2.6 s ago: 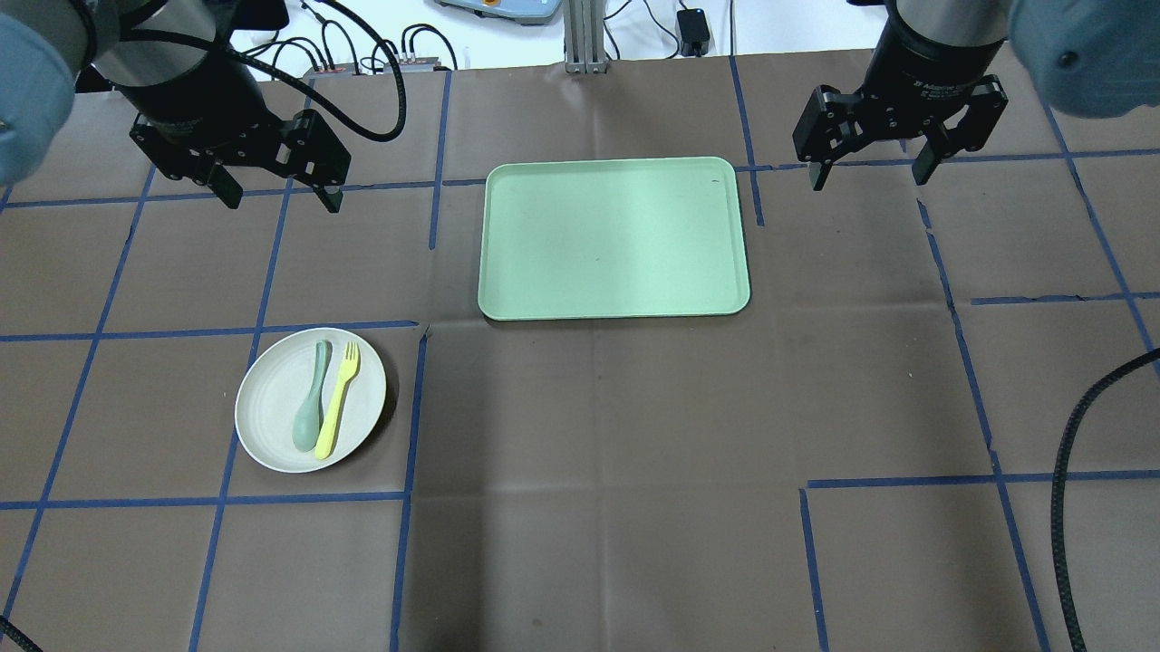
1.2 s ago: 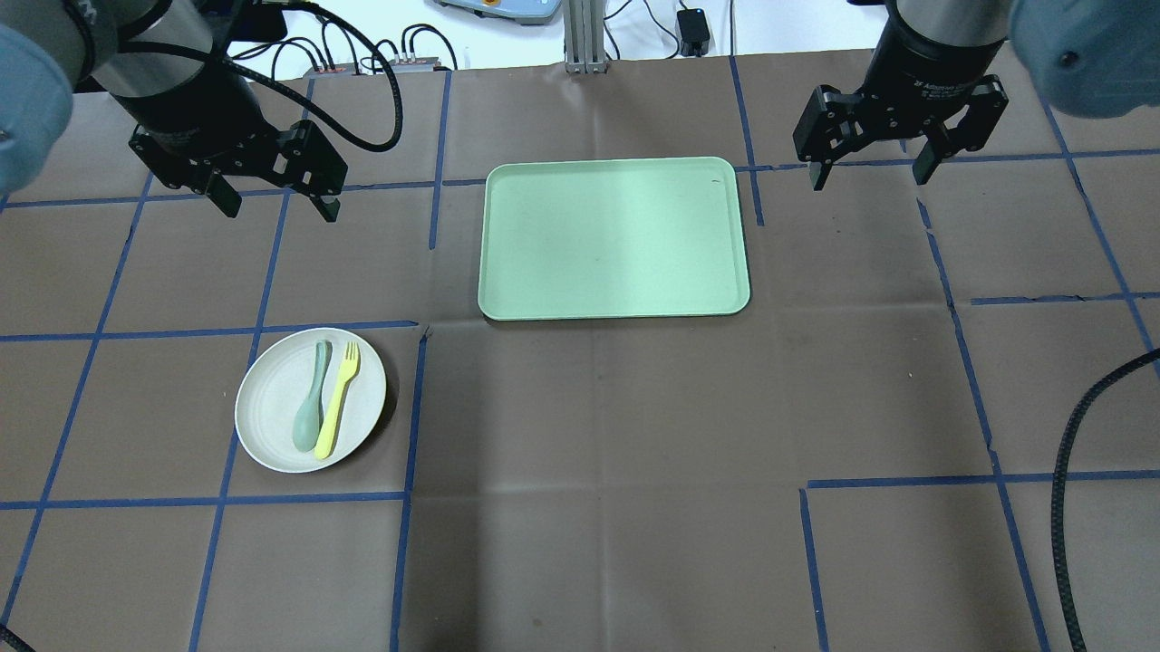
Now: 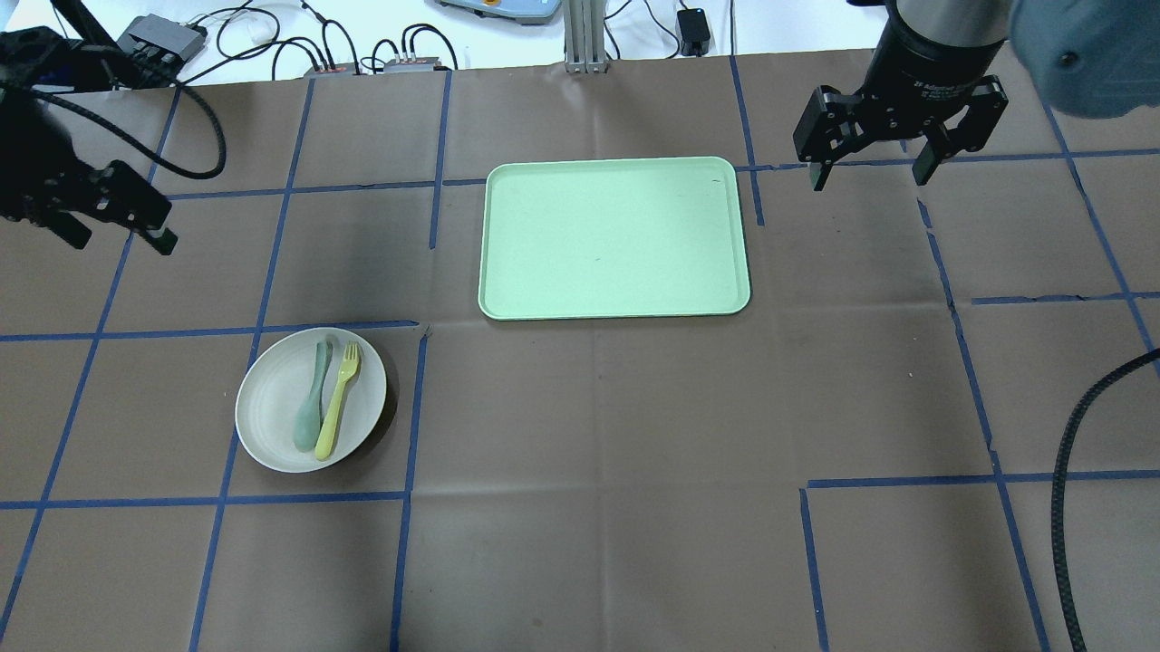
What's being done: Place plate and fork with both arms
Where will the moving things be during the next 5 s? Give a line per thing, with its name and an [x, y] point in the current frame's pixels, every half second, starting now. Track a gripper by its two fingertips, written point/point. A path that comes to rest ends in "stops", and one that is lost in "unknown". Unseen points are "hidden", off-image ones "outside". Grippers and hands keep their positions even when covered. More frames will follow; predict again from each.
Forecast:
white round plate: [310, 400] [310, 400] [310, 400] [310, 400] [310, 400] [312, 400] [311, 400] [300, 399] [313, 381] [367, 340] [431, 293]
yellow plastic fork: [337, 400] [337, 400] [337, 400] [337, 400] [337, 400] [338, 401] [337, 401] [327, 397] [341, 381] [393, 340] [456, 291]
pale green spoon: [312, 397] [312, 397] [312, 397] [312, 397] [312, 397] [313, 397] [313, 398] [302, 395] [315, 379] [368, 339] [431, 293]
robot's left gripper: [88, 245]/[168, 249] [118, 285]/[181, 288] [189, 337]/[243, 339] [222, 364]/[271, 372] [238, 381]/[279, 389] [250, 385]/[267, 388] [255, 385]/[263, 387] [242, 388]/[244, 388] [247, 376]/[249, 376] [282, 358]/[284, 358] [357, 300]/[360, 300]

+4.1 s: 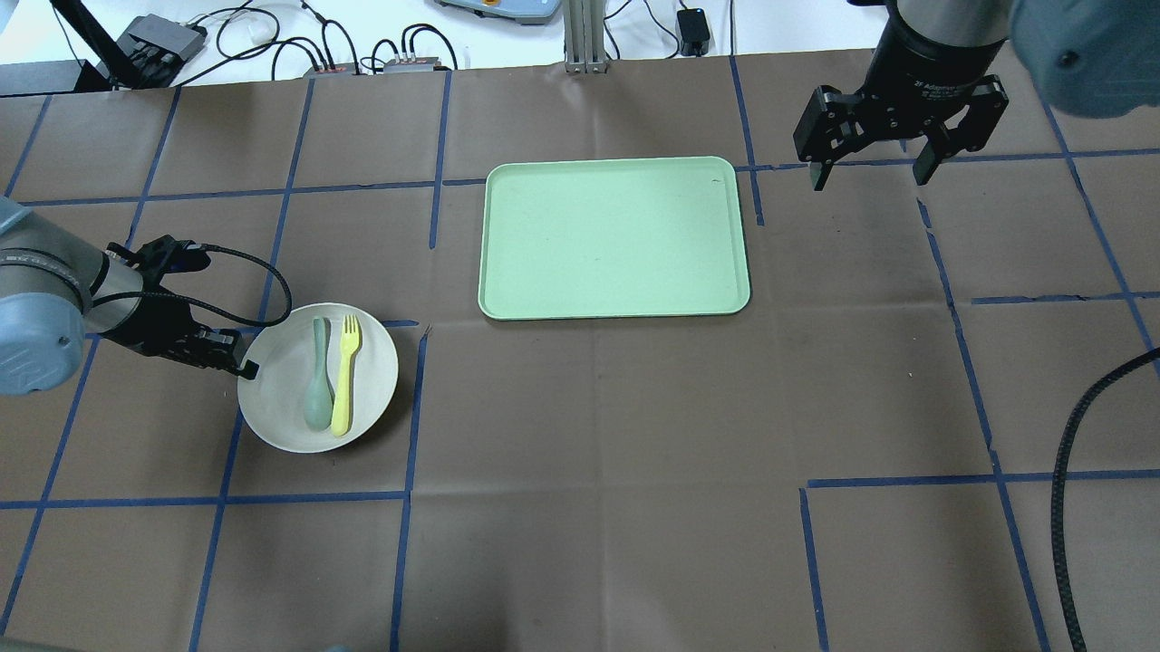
white round plate: [317, 377] [381, 330] [449, 281] [539, 229] [589, 220] stops
yellow plastic fork: [344, 377] [408, 329] [473, 279] [558, 230] [607, 222] stops
pale green spoon: [319, 375] [382, 329] [448, 281] [535, 231] [585, 224] stops
robot's left gripper: [251, 372]/[253, 372] [296, 350]/[299, 349] [378, 283]/[380, 282] [474, 227]/[476, 226] [522, 223]/[524, 223] [530, 222]/[533, 222] [530, 224]/[532, 224] [516, 224]/[541, 218] [473, 213]/[531, 202] [389, 196]/[465, 191] [318, 220]/[410, 220]

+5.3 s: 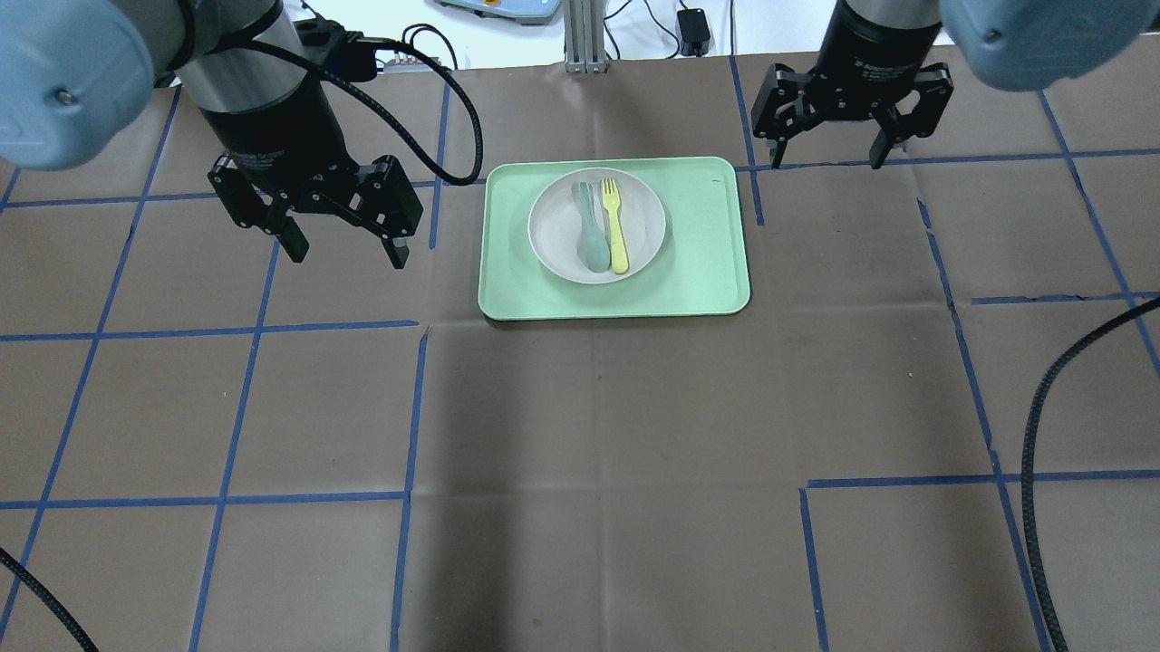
robot's right gripper: [778, 162]/[870, 163] [675, 138]/[758, 140] [606, 147]/[681, 149] [599, 174]/[664, 176] [608, 194]/[652, 195] [614, 213]/[647, 214] [612, 219]/[645, 220] [612, 223]/[643, 224] [611, 227]/[642, 228] stops

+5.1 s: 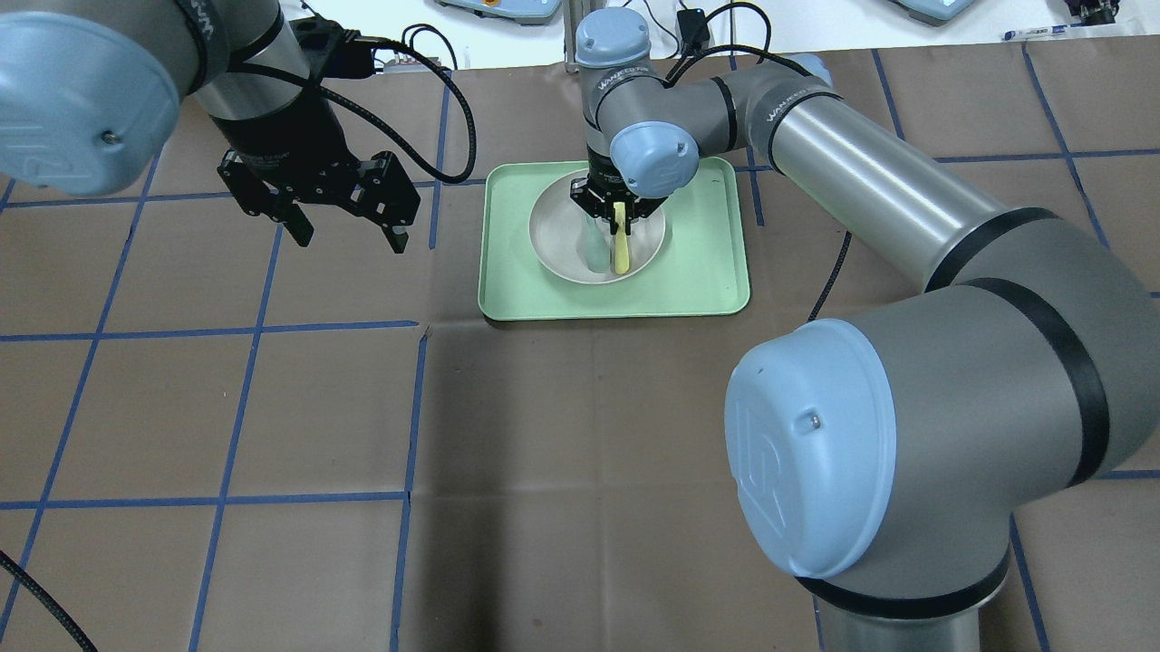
yellow plastic fork: [620, 226] [620, 225] [618, 216] [618, 196] [658, 195] [697, 195] [702, 216] [700, 227] stops
robot's right gripper: [616, 228]/[632, 229] [621, 228]/[626, 228] [619, 219]/[624, 219] [618, 195]/[624, 195] [652, 181]/[658, 181] [693, 196]/[699, 196] [700, 218]/[705, 218] [696, 229]/[701, 230] [688, 224]/[714, 225] [683, 206]/[743, 208] [730, 186]/[800, 184]

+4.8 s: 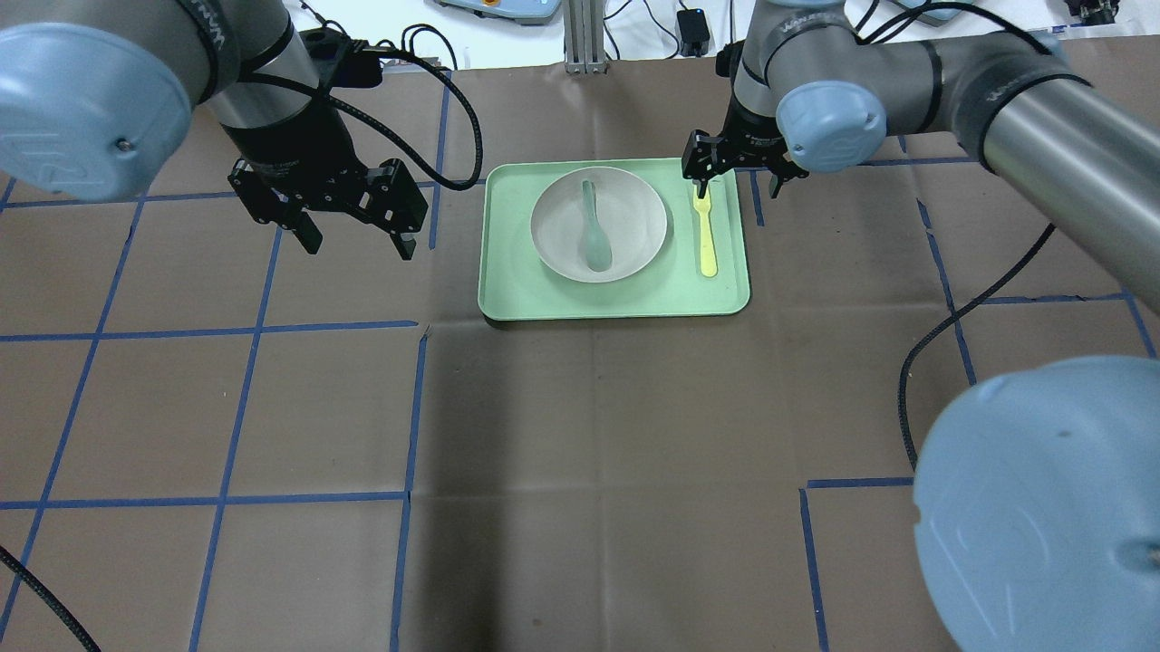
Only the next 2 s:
robot's right gripper: [705, 193]/[770, 193] [766, 173]/[844, 172] [804, 174]/[894, 172] [813, 181]/[907, 179] [817, 200]/[911, 199]

